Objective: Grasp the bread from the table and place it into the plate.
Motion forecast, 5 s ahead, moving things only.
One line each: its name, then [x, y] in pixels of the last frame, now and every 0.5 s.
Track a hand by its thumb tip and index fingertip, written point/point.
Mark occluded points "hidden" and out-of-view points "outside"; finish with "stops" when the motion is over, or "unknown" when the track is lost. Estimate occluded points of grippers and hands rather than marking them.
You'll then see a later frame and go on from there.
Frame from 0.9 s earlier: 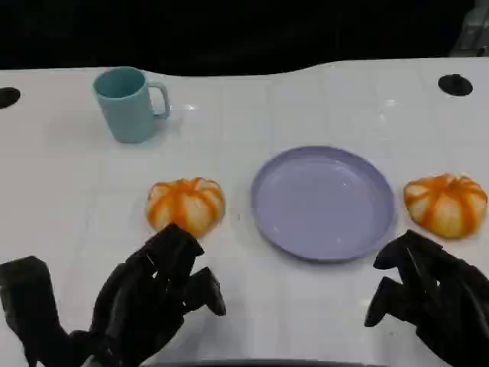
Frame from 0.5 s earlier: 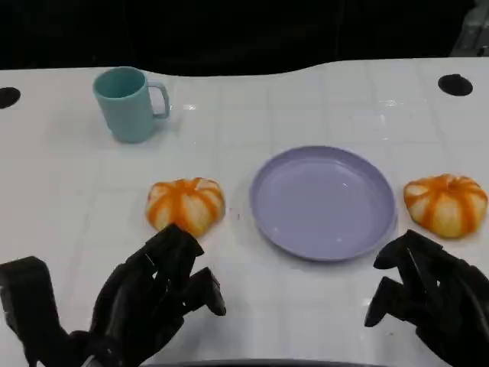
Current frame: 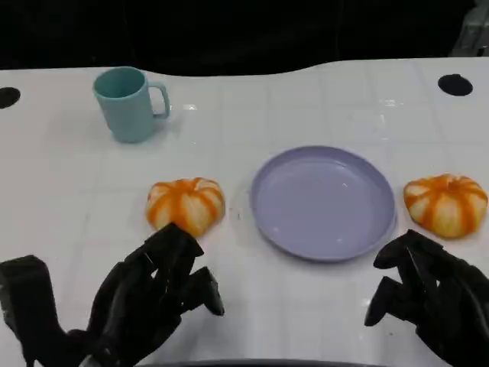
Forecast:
orange striped bread: [186, 208] [186, 208] [186, 208] [186, 206] [187, 204] [188, 201] [195, 187] [207, 165] [219, 143] [300, 144] [334, 169]
left robot hand: [220, 313]/[201, 252] [217, 258]/[222, 207] [193, 256]/[212, 174] [185, 250]/[208, 165] [187, 241]/[207, 172] [190, 233]/[207, 178] [198, 215]/[212, 168] [209, 192]/[220, 148] [220, 169]/[229, 128] [297, 170]/[309, 129] [330, 191]/[348, 148]
right robot hand: [368, 324]/[376, 265] [361, 321]/[369, 263] [360, 318]/[368, 260] [361, 320]/[369, 262] [363, 325]/[371, 267] [365, 330]/[373, 271] [366, 331]/[373, 272] [365, 329]/[373, 270] [364, 326]/[372, 268] [364, 327]/[371, 268] [362, 332]/[369, 273]

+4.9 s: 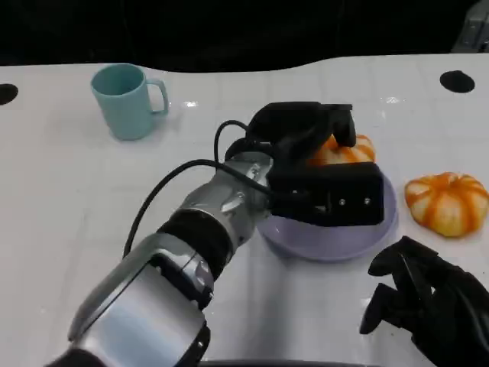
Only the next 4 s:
orange striped bread: [335, 164] [331, 188] [322, 203] [316, 214] stops
left robot hand: [330, 187]/[348, 144] [330, 206]/[351, 163] [336, 198]/[351, 150] [341, 186]/[350, 134] [334, 164]/[338, 115] [284, 177]/[273, 115] [233, 251]/[206, 193] [227, 277]/[201, 220] [222, 298]/[196, 242]

